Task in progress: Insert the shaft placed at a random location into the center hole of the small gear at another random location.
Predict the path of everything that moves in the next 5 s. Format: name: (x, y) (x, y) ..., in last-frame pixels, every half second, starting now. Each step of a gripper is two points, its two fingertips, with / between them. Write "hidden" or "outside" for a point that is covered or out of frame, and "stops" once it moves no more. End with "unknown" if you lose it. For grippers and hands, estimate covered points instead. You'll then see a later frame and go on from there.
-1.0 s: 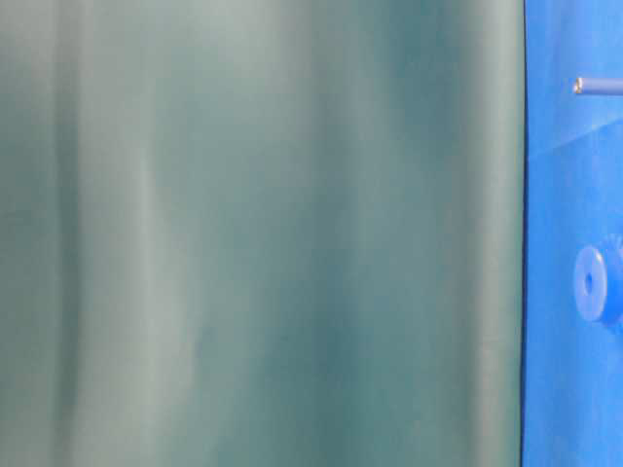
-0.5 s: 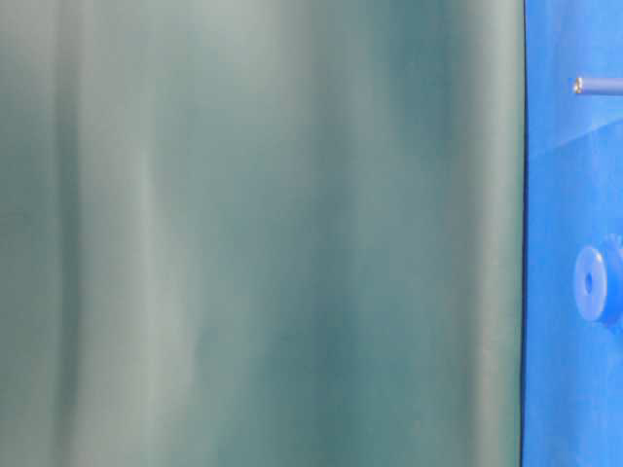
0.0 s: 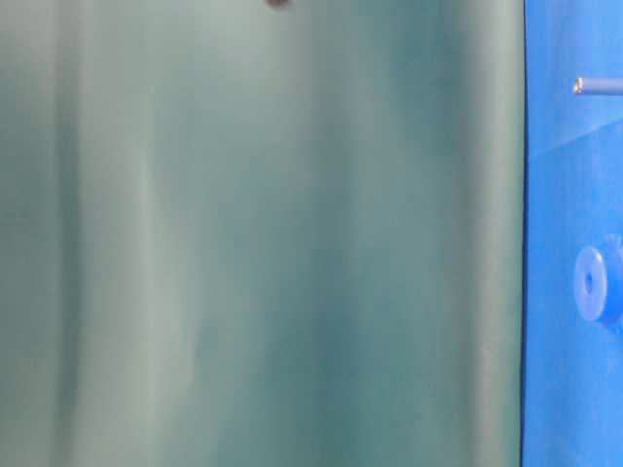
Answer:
light blue shaft with metal tip: (613, 87) (613, 87) (613, 87) (613, 87) (613, 87) (573, 126) (532, 166) (515, 225) (522, 281) (549, 280) (540, 282)
black robot gripper: (283, 6)/(271, 2) (461, 68)/(432, 69) (580, 95)/(542, 90) (596, 98)/(569, 94) (588, 98)/(578, 98) (547, 139)/(538, 137) (505, 180)/(498, 176) (487, 239)/(480, 234) (494, 295)/(487, 290) (522, 296)/(514, 291) (513, 298)/(505, 293)

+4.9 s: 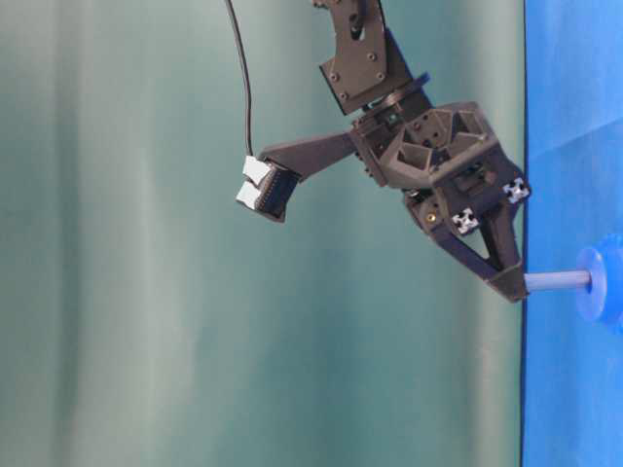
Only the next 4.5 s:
light blue shaft with metal tip: (550, 281) (499, 286) (542, 286) (582, 285) (604, 283) hidden hidden (612, 283) stops
black robot gripper: (523, 298)/(515, 293) (471, 301)/(466, 296) (517, 302)/(509, 297) (557, 301)/(549, 296) (583, 299)/(574, 295) (590, 303)/(574, 293) (578, 311)/(546, 292) (517, 315)/(483, 293) (452, 275)/(426, 257) (420, 185)/(396, 169)

